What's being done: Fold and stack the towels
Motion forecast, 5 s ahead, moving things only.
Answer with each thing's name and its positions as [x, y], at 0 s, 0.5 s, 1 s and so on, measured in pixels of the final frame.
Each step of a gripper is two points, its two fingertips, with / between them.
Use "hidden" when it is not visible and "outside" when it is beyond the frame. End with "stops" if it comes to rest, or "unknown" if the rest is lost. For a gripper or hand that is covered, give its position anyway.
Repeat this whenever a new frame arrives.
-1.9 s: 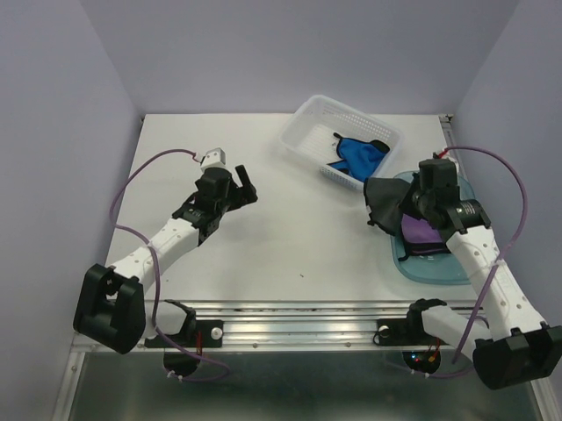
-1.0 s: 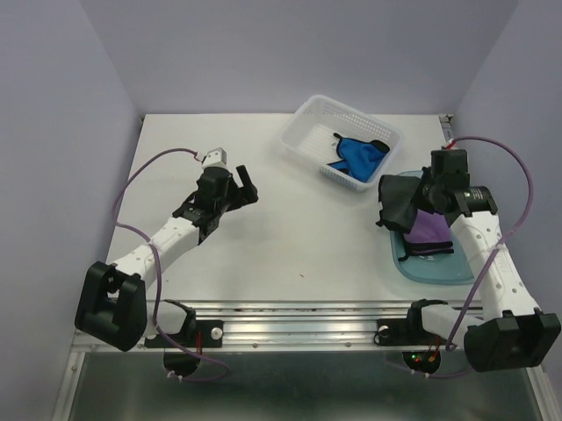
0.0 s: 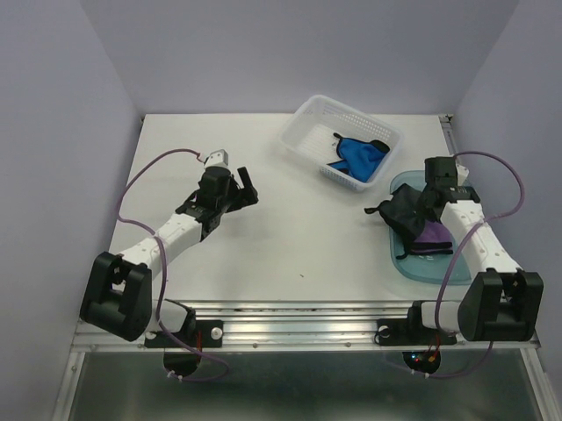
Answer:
dark grey towel: [405, 211] [408, 202] [413, 196] [414, 199] [407, 202] [399, 208] [402, 211] [409, 214] [414, 217] stops
robot's right gripper: [425, 214]/[425, 214] [429, 205]/[429, 205] [425, 198]/[425, 198] [429, 191]/[429, 192] [417, 197]/[418, 197] [414, 206]/[414, 206] [423, 209]/[423, 209] [431, 214]/[431, 214] [436, 219]/[436, 219] [436, 220]/[443, 221] [432, 203]/[445, 206]

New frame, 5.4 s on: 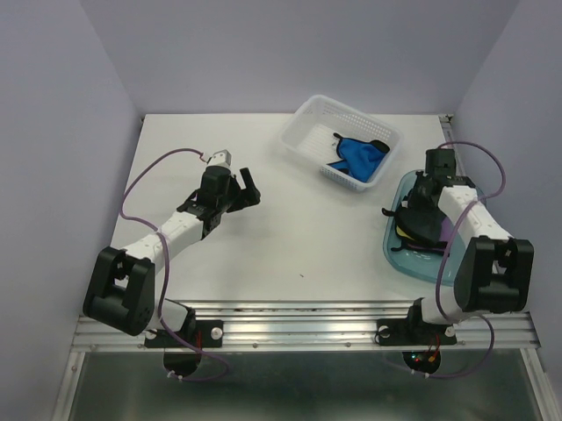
robot's left gripper: [234, 199]/[259, 193] [234, 199]/[259, 193] [236, 198]/[260, 193] [235, 197]/[260, 191] [234, 196]/[259, 190] [234, 196]/[259, 190] [234, 196]/[259, 190] [234, 196]/[259, 190] [219, 195]/[245, 187] [211, 204]/[237, 193] [209, 205]/[235, 194]
robot's right gripper: [412, 206]/[416, 207] [407, 223]/[410, 224] [409, 214]/[417, 217] [427, 197]/[437, 202] [440, 212]/[442, 213] [443, 200]/[448, 203] [424, 228]/[427, 230] [418, 200]/[437, 216] [348, 121]/[376, 126] [337, 162]/[362, 164] [339, 166]/[354, 168]

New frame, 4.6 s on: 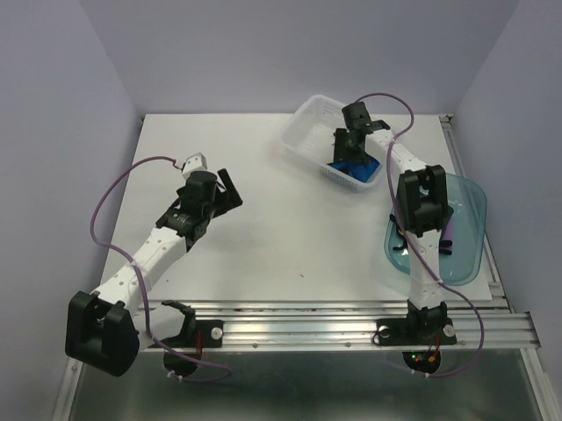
blue towel: [357, 160] [353, 157] [348, 153] [316, 151] [308, 201] [312, 226] [312, 226] [310, 227] [303, 230] stops
robot's left gripper: [211, 205]/[237, 194] [208, 204]/[234, 193] [208, 204]/[234, 192] [209, 201]/[235, 189] [205, 216]/[229, 201] [231, 224]/[254, 213] [255, 210]/[274, 201] [270, 209]/[270, 209] [262, 215]/[262, 215] [260, 219]/[260, 219] [260, 219]/[260, 219]
robot's right gripper: [339, 162]/[357, 164] [340, 172]/[354, 173] [346, 166]/[346, 166] [336, 110]/[336, 110] [327, 209]/[349, 204] [313, 218]/[339, 210] [316, 248]/[343, 244] [315, 247]/[341, 248] [318, 238]/[344, 244] [316, 234]/[341, 240] [314, 227]/[338, 234]

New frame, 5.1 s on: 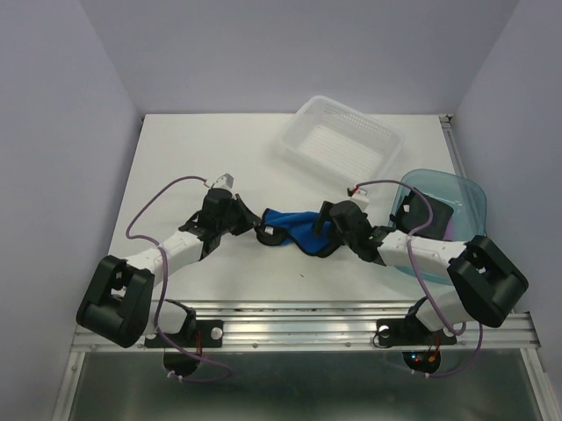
blue towel: [300, 231] [299, 231] [294, 230] [282, 224] [280, 236] [283, 246] [283, 245] [281, 239] [282, 228] stops
robot's left gripper: [260, 219]/[260, 219] [259, 221]/[259, 221] [251, 213]/[251, 213] [207, 157]/[207, 157] [208, 250]/[226, 230] [222, 218]/[244, 203] [223, 262]/[246, 249] [237, 265]/[240, 264] [237, 255]/[244, 251] [237, 255]/[240, 254] [239, 253]/[239, 253]
robot's right gripper: [313, 225]/[337, 232] [317, 221]/[330, 226] [320, 222]/[320, 222] [307, 168]/[307, 168] [318, 261]/[341, 258] [315, 239]/[343, 235] [316, 273]/[343, 268] [318, 257]/[346, 256] [315, 240]/[343, 240] [314, 254]/[338, 254] [319, 257]/[339, 256]

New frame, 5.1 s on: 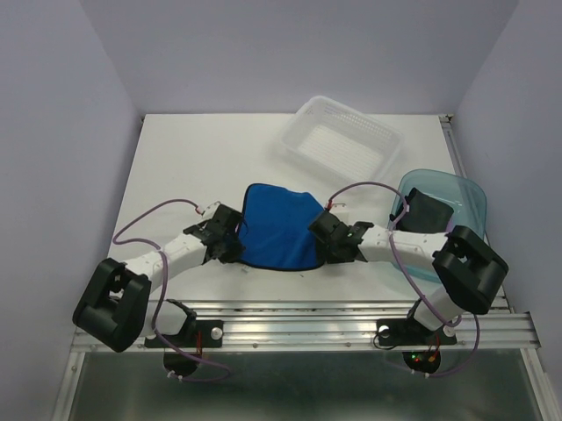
blue towel: [281, 228] [280, 228] [275, 232] [267, 242] [269, 233] [270, 219] [270, 226] stops
robot's left gripper: [240, 253]/[240, 253] [241, 251]/[241, 251] [233, 223]/[233, 223] [215, 212]/[215, 212] [227, 208]/[227, 208] [224, 191]/[224, 191] [225, 215]/[225, 215] [227, 226]/[227, 226] [227, 230]/[227, 230] [217, 239]/[232, 227] [218, 225]/[231, 216]
robot's right gripper: [320, 257]/[337, 256] [323, 256]/[323, 256] [318, 234]/[318, 234] [322, 232]/[322, 232] [330, 203]/[330, 203] [319, 188]/[319, 188] [319, 213]/[319, 213] [316, 225]/[316, 225] [315, 233]/[315, 233] [313, 238]/[322, 240] [311, 230]/[324, 232]

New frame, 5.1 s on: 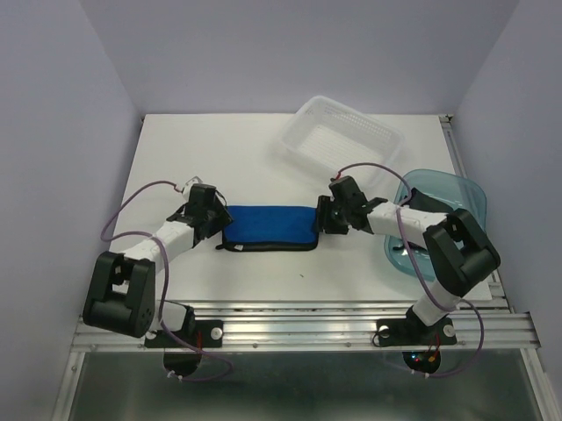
blue towel: [270, 228] [270, 227] [278, 228] [279, 228] [277, 231] [275, 231] [274, 232] [275, 232] [275, 232] [280, 232] [286, 232]
robot's left gripper: [219, 226]/[230, 219] [228, 222]/[228, 222] [237, 226]/[237, 226] [248, 226]/[248, 226] [252, 227]/[252, 227] [254, 228]/[254, 228] [254, 228]/[254, 228] [248, 227]/[256, 222] [242, 226]/[264, 219] [257, 223]/[270, 221] [269, 223]/[270, 223]
robot's right gripper: [311, 230]/[323, 231] [315, 231]/[315, 231] [321, 224]/[321, 224] [299, 214]/[299, 214] [271, 225]/[271, 225] [261, 229]/[261, 229] [255, 229]/[257, 229] [249, 218]/[265, 216] [268, 213]/[291, 209] [281, 207]/[306, 205] [290, 214]/[310, 204]

